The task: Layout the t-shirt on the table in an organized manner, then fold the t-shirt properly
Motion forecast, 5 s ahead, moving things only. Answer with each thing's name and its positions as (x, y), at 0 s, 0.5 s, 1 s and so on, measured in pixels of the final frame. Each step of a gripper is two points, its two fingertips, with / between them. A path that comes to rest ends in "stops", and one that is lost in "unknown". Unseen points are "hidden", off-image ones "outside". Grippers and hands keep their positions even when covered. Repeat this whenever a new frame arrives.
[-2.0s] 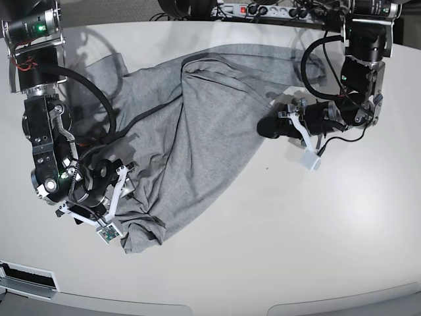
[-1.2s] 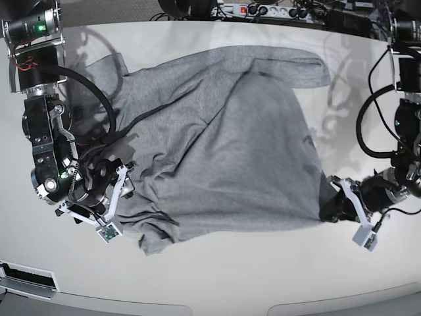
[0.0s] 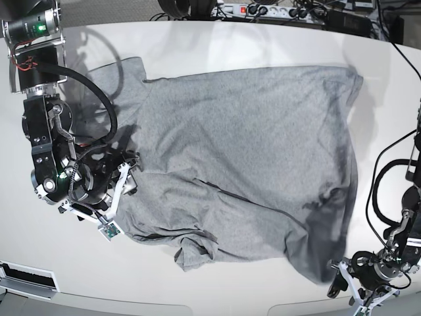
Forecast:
grey t-shirt: (226, 161) (226, 161) (226, 161) (226, 161) (226, 161) (226, 161) (226, 161) (226, 161) (226, 161) (230, 167) (234, 174)
robot's left gripper: (355, 306)/(336, 298) (375, 281)/(357, 277) (342, 235)/(328, 232) (337, 212)/(324, 209) (320, 210)/(320, 209) (283, 164)/(282, 164) (305, 144)/(304, 144) (351, 145)/(351, 145) (383, 104)/(369, 110) (355, 93)/(339, 97) (338, 92)/(337, 92)
robot's right gripper: (139, 191)/(117, 205) (144, 198)/(121, 213) (177, 231)/(154, 243) (187, 241)/(163, 250) (174, 211)/(174, 212) (125, 159)/(124, 160) (91, 143)/(74, 147) (98, 151)/(85, 153) (100, 152)/(99, 152) (102, 151)/(101, 151) (103, 156)/(102, 156)

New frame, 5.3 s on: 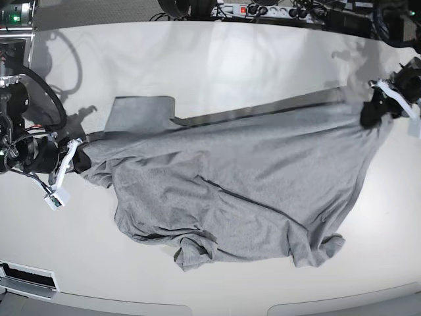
grey t-shirt: (237, 179) (238, 170) (236, 155) (236, 138) (236, 130) (234, 131) (223, 177) (226, 224) (254, 155) (252, 190) (226, 259)
robot's left gripper: (369, 126)/(368, 126) (377, 134)/(376, 133) (383, 130)/(382, 130) (375, 92)/(374, 91) (379, 81)/(378, 80) (394, 107)/(393, 106) outside outside (404, 122)/(403, 121) (420, 171)/(419, 170) outside
robot's right gripper: (93, 170)/(92, 170) (95, 139)/(93, 140) (93, 82)/(92, 83) (106, 56)/(105, 58) (99, 45)/(98, 47) (84, 76)/(83, 78) (64, 185)/(62, 187) (46, 222)/(44, 224) (91, 81)/(90, 83) (87, 134)/(86, 137) outside

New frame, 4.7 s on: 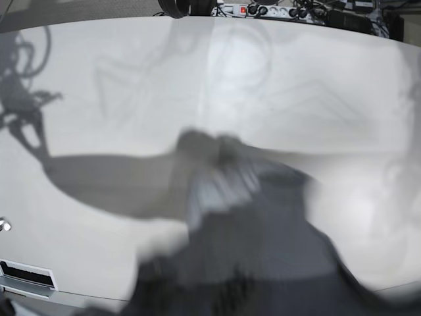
grey t-shirt: (249, 260) (210, 258) (238, 151) (237, 174) (246, 186) (258, 196) (260, 165) (260, 269) (220, 238) (235, 176) (238, 148)
robot's left gripper: outside outside outside (420, 160)/(419, 160) outside outside outside outside outside (413, 172)/(412, 171) (402, 120)/(402, 119)
robot's right gripper: (14, 306)/(12, 308) (14, 244)/(12, 247) (101, 105)/(100, 107) (96, 120)/(95, 122) outside (18, 239)/(16, 241) (48, 176)/(46, 177) outside (17, 235)/(16, 237) (63, 137)/(62, 139) (64, 107)/(63, 109)

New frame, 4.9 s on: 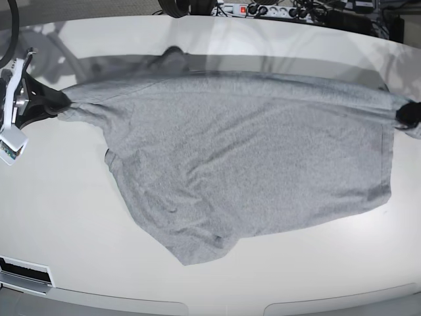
grey t-shirt: (238, 150) (239, 140) (242, 128) (244, 140) (242, 148) (241, 153) (241, 155) stops
robot's left gripper: (403, 125)/(403, 124) (398, 82)/(397, 81) (397, 51)/(397, 51) (392, 87)/(391, 86) (389, 91)/(389, 90) (394, 108)/(393, 107) (399, 124)/(398, 124) outside/(404, 138) outside/(406, 136) (419, 142)/(402, 134) (418, 142)/(401, 134)
robot's right gripper: (67, 106)/(66, 108) (67, 92)/(66, 94) (66, 92)/(65, 94) (73, 111)/(72, 112) (96, 126)/(94, 128) (108, 150)/(107, 151) (115, 161)/(114, 162) (108, 192)/(90, 200) (149, 107)/(136, 119) (138, 105)/(121, 113) (151, 143)/(150, 144)

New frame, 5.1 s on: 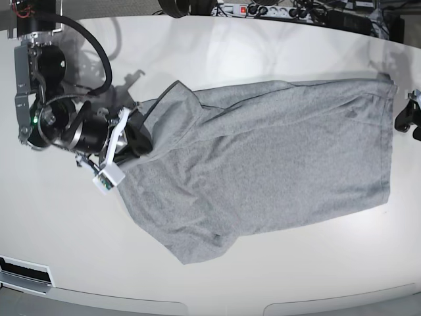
grey t-shirt: (243, 157) (243, 157) (243, 157) (243, 157) (243, 157) (243, 157) (243, 157) (229, 134) (225, 115) (216, 111) (215, 110)
robot's left gripper: (418, 141)/(401, 133) (417, 142)/(400, 134) (417, 148)/(401, 141) (395, 129)/(395, 129) (371, 125)/(370, 125) (373, 115)/(373, 115) (371, 110)/(371, 110) (371, 101)/(371, 101) (387, 92)/(386, 92) (386, 73)/(386, 73) (351, 94)/(350, 94)
robot's right gripper: (152, 153)/(151, 154) (159, 185)/(158, 186) (139, 203)/(122, 209) (143, 153)/(142, 153) (138, 156)/(138, 156) (135, 136)/(135, 137) (134, 120)/(134, 120) (134, 65)/(133, 66) (129, 40)/(128, 41) (108, 47)/(108, 48) (108, 52)/(107, 53)

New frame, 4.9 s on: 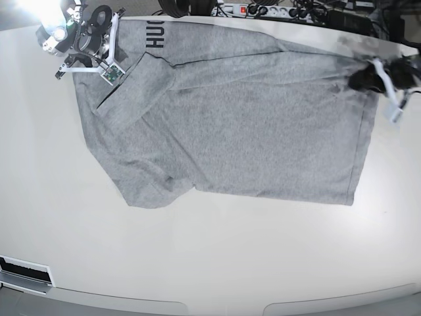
grey t-shirt: (216, 111) (212, 109) (212, 101) stops
robot's left gripper: (356, 93)/(356, 93) (345, 70)/(345, 70) (351, 53)/(351, 53) (371, 66)/(371, 65) (413, 146)/(398, 144) (402, 150)/(390, 156) (369, 174)/(356, 180) (345, 174)/(344, 175) stops
robot's right gripper: (108, 50)/(107, 51) (106, 55)/(106, 55) (100, 47)/(100, 47) (98, 53)/(91, 59) (106, 91)/(98, 98) (109, 94)/(101, 101) (108, 91)/(99, 98) (120, 121)/(101, 134) (117, 187)/(100, 194) (123, 194)/(110, 190) (142, 182)/(137, 182)

